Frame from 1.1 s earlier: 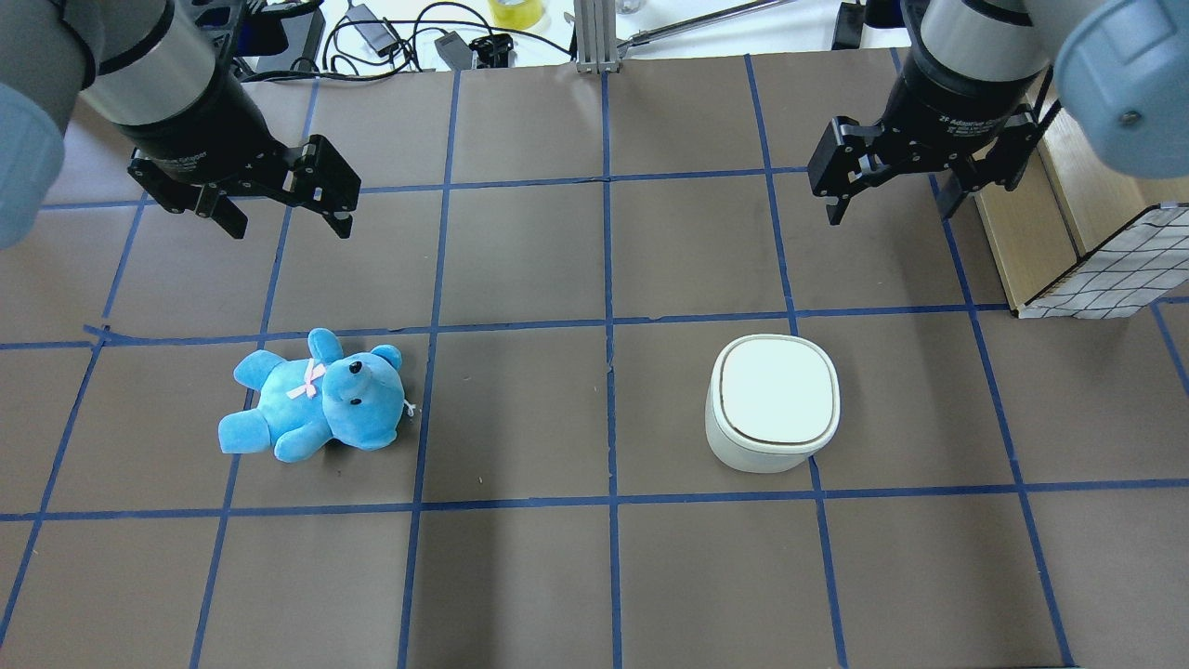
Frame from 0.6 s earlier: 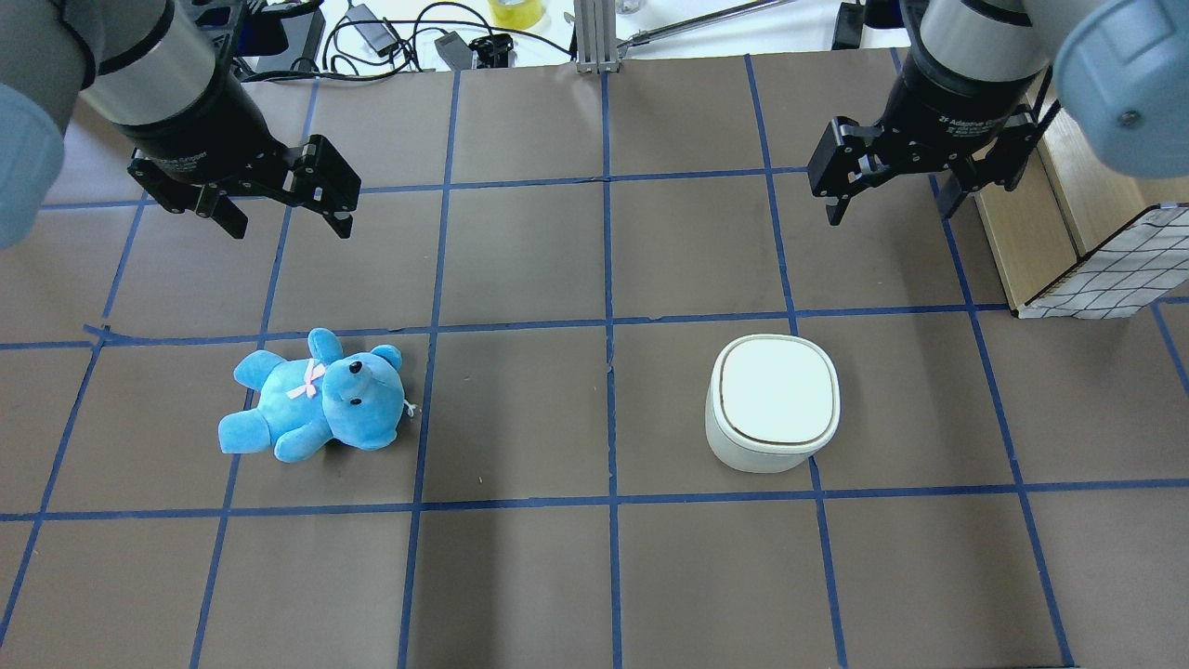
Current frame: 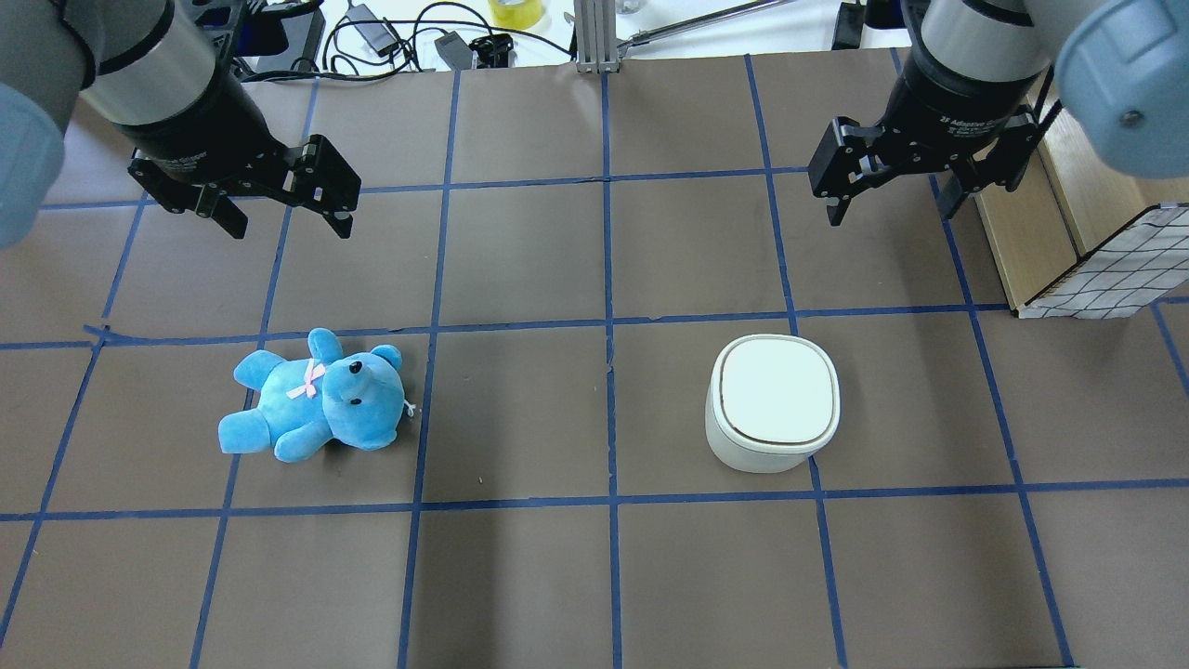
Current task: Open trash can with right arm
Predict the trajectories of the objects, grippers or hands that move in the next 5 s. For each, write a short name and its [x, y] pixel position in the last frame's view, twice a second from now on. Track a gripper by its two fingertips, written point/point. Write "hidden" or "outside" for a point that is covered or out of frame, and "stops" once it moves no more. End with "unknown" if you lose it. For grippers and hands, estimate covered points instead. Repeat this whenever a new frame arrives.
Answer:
robot's right gripper: [837, 216]/[939, 210] [836, 216]/[938, 211] [825, 216]/[928, 215] [787, 274]/[856, 275] [806, 353]/[808, 353] [800, 376]/[800, 376] [801, 374]/[801, 374] [799, 384]/[799, 384] [802, 374]/[802, 374] [816, 330]/[817, 330] [813, 236]/[867, 235]

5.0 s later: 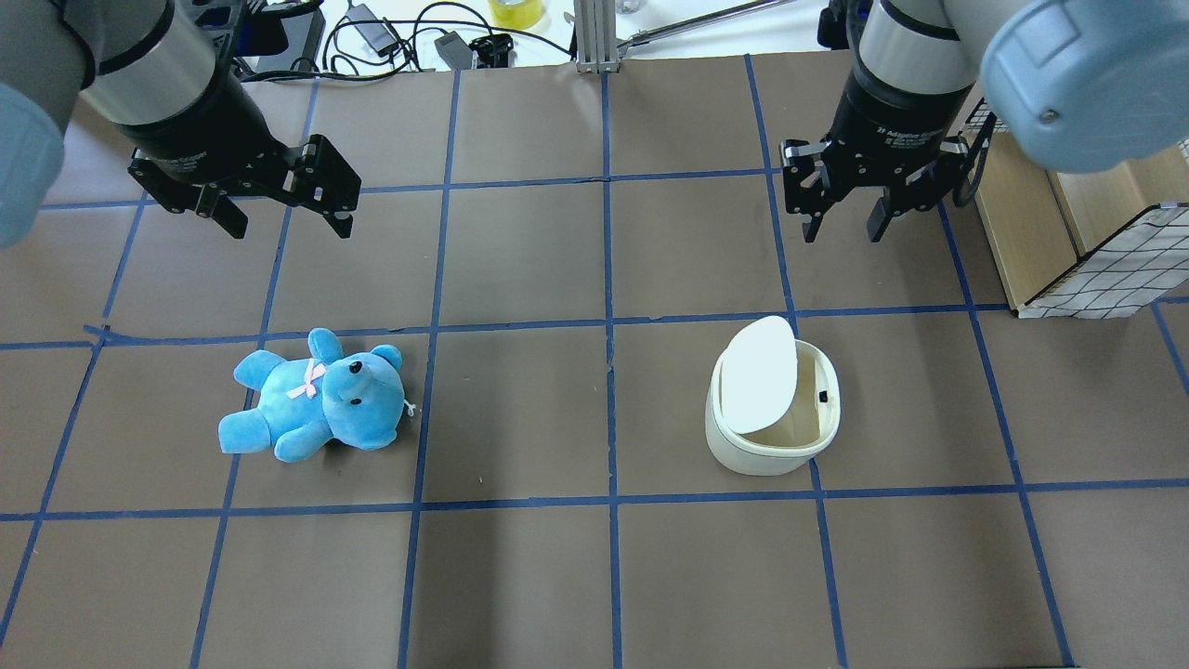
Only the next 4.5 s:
robot's right gripper: [813, 236]/[867, 235] [819, 196]/[917, 188] [857, 201]/[956, 190] [872, 189]/[974, 177] [865, 187]/[968, 178] [854, 196]/[956, 191] [854, 200]/[959, 200] [853, 202]/[957, 202] [850, 203]/[955, 204] [839, 206]/[944, 205]

